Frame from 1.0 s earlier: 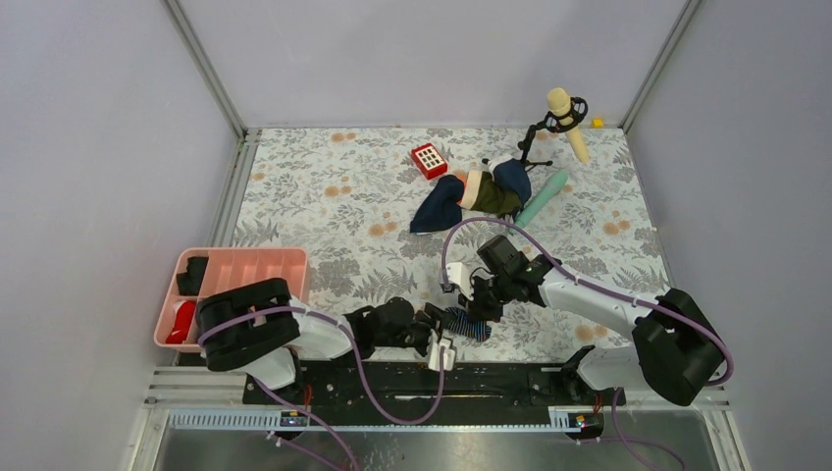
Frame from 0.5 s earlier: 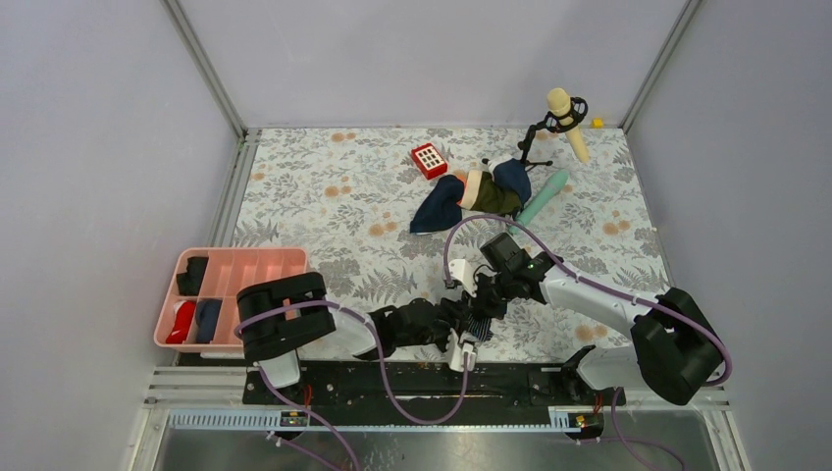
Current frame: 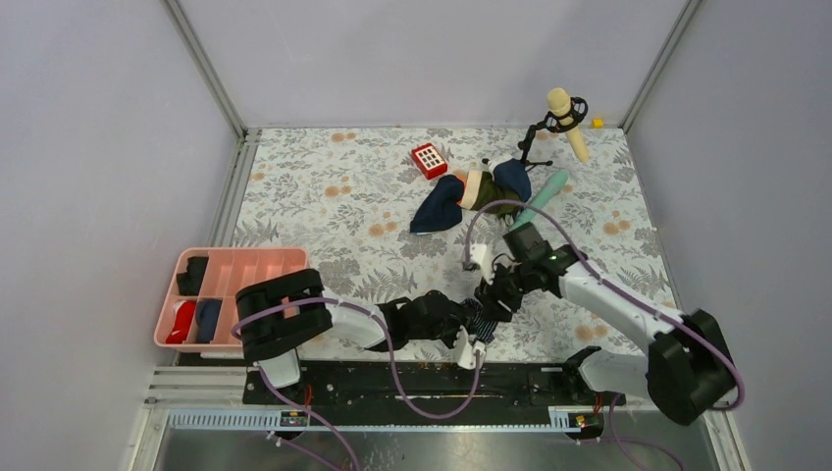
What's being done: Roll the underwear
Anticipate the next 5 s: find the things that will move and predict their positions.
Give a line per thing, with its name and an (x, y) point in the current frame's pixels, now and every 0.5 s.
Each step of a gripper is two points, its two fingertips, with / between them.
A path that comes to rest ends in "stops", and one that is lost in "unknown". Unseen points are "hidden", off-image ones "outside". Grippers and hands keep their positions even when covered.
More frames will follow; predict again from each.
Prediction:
navy striped underwear: (480, 325) (454, 303) (378, 251) (281, 263) (242, 266) (224, 270) (221, 269) stops
robot's left gripper: (473, 314)/(471, 318) (447, 290)/(446, 296) (367, 246)/(369, 251) (269, 265)/(274, 267) (233, 270)/(239, 270) (216, 279)/(223, 277) (209, 278)/(215, 276) (212, 281)/(218, 279) (213, 282)/(219, 280) (213, 283)/(219, 281) (194, 275)/(217, 271)
robot's right gripper: (483, 318)/(488, 300) (501, 256)/(525, 225) (507, 256)/(534, 231) (502, 253)/(529, 230) (495, 258)/(520, 238) (495, 260)/(520, 240) (496, 264)/(521, 245) (496, 264)/(520, 245) (496, 267)/(520, 249) (495, 268)/(519, 250) (496, 274)/(519, 256)

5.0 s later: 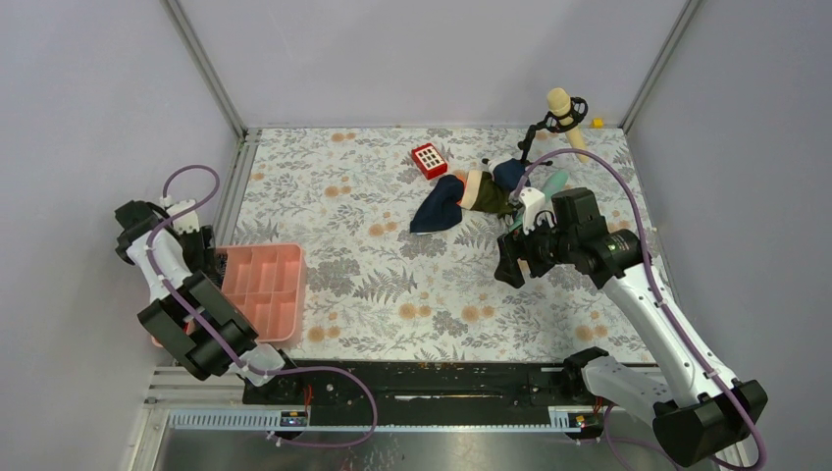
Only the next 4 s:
robot's left gripper: (195, 275)/(218, 270) (215, 262)/(215, 262) (229, 268)/(229, 268) (229, 267)/(230, 267) (228, 266)/(229, 266) (225, 272)/(225, 271) (232, 277)/(233, 277) (225, 274)/(229, 273) (222, 181)/(261, 185)
robot's right gripper: (495, 274)/(519, 256) (495, 275)/(519, 258) (495, 275)/(519, 257) (496, 275)/(519, 257) (496, 277)/(520, 260) (497, 276)/(520, 258) (497, 276)/(520, 258) (499, 278)/(522, 259) (507, 219)/(542, 203)

